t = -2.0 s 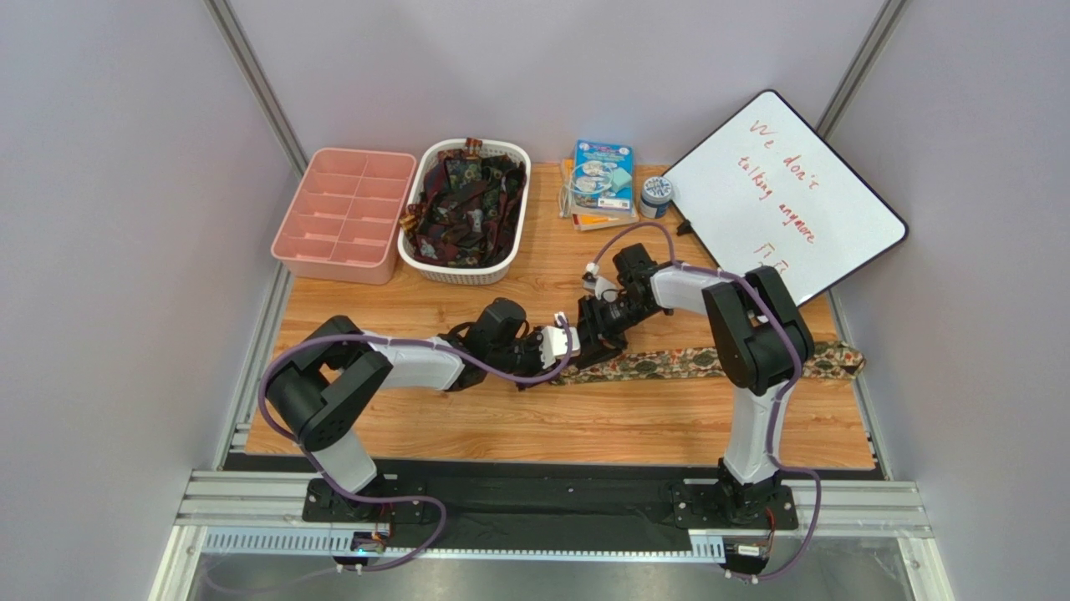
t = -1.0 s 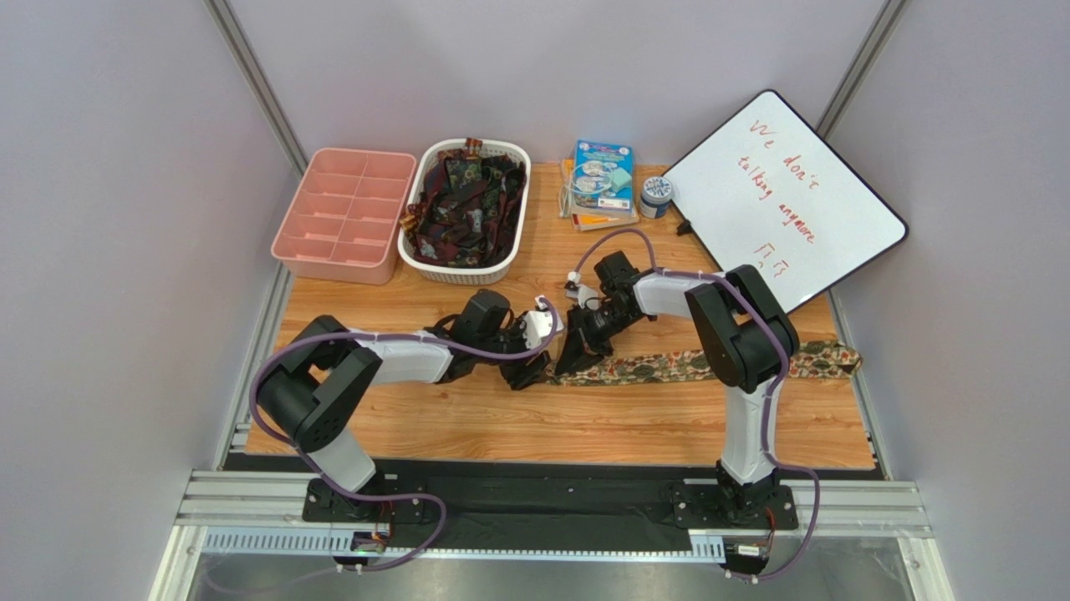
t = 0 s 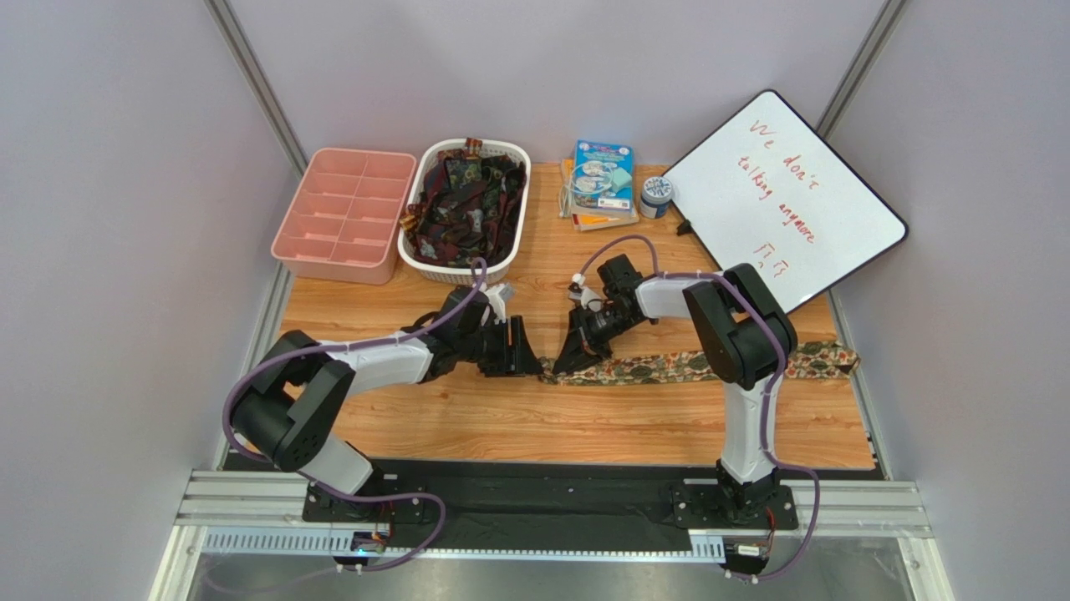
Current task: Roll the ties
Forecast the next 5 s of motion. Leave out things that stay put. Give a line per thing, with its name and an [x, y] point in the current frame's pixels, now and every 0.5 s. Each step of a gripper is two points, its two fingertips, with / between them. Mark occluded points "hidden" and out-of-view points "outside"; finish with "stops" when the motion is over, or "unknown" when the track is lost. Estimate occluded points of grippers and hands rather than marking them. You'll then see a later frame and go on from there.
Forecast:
robot's left gripper: [525, 372]/[542, 370] [526, 364]/[546, 365] [533, 371]/[547, 369] [538, 372]/[540, 371] [536, 372]/[538, 371] [526, 363]/[540, 360] [528, 369]/[536, 367] [537, 368]/[537, 368] [552, 365]/[552, 365] stops

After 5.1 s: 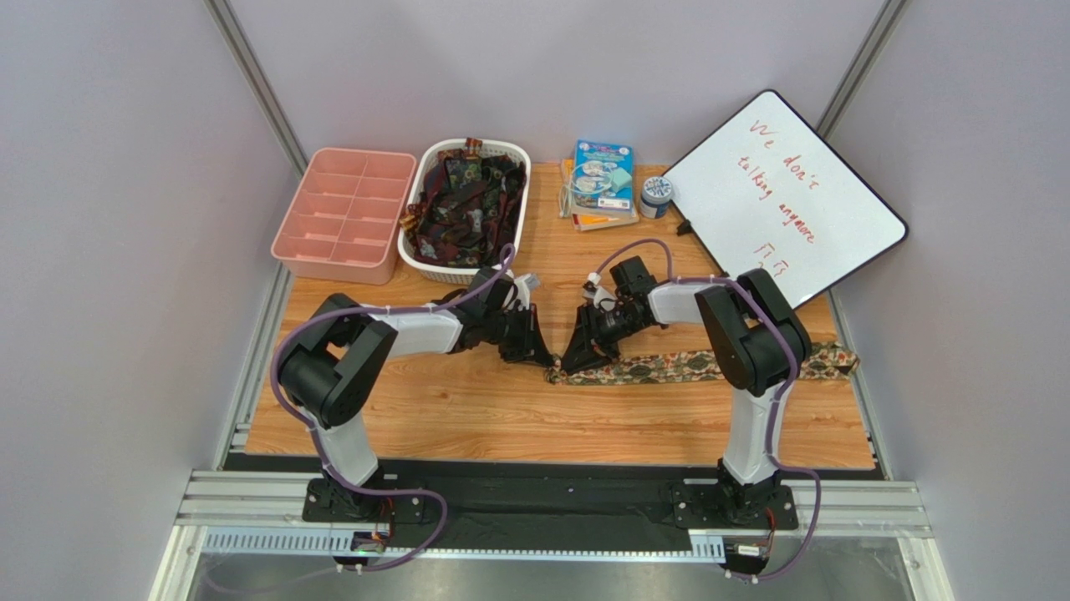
robot's left gripper: [553, 365]/[553, 365] [553, 365]/[553, 365] [547, 364]/[552, 363] [523, 354]/[541, 361] [535, 372]/[547, 394] [554, 377]/[561, 396] [565, 376]/[567, 389] [566, 372]/[568, 383] [565, 371]/[567, 381] [552, 359]/[560, 387] [572, 370]/[574, 379]
robot's right gripper: [560, 366]/[566, 371] [558, 363]/[567, 369] [561, 369]/[561, 369] [562, 371]/[562, 371] [563, 377]/[563, 377] [565, 383]/[565, 383] [571, 379]/[572, 380] [577, 368]/[588, 372] [574, 376]/[575, 376] stops

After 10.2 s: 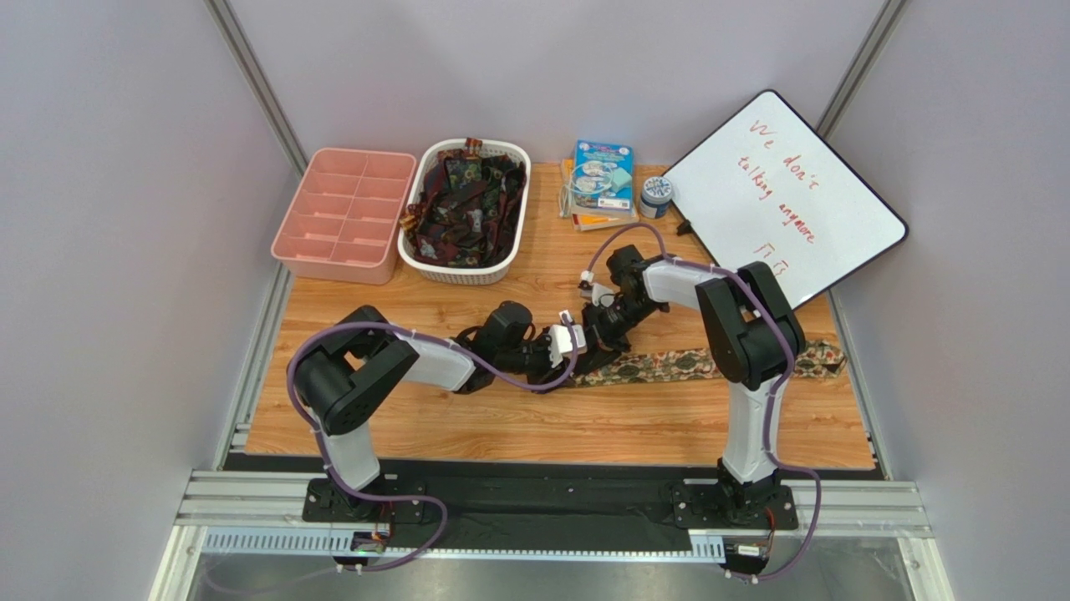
robot's right gripper: [579, 375]/[579, 375] [575, 371]/[585, 374] [583, 365]/[591, 368] [577, 368]/[584, 371] [584, 372]/[584, 372] [584, 376]/[584, 376] [579, 378]/[579, 378] [577, 379]/[577, 379] [574, 377]/[577, 379] [590, 361]/[599, 365] [565, 361]/[575, 366]

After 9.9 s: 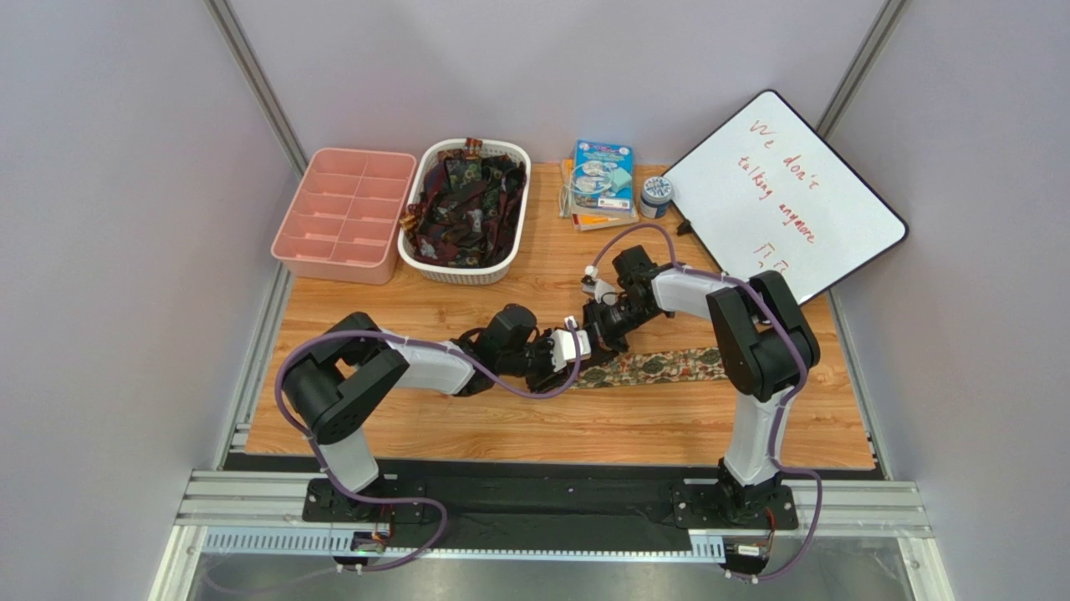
robot's right gripper: [574, 368]/[574, 369] [588, 372]/[588, 372] [587, 371]/[587, 371] [585, 351]/[595, 356] [581, 362]/[582, 362] [592, 371]/[592, 371] [585, 368]/[587, 369] [578, 356]/[591, 361] [588, 369]/[589, 369] [589, 373]/[589, 373] [588, 357]/[603, 362]

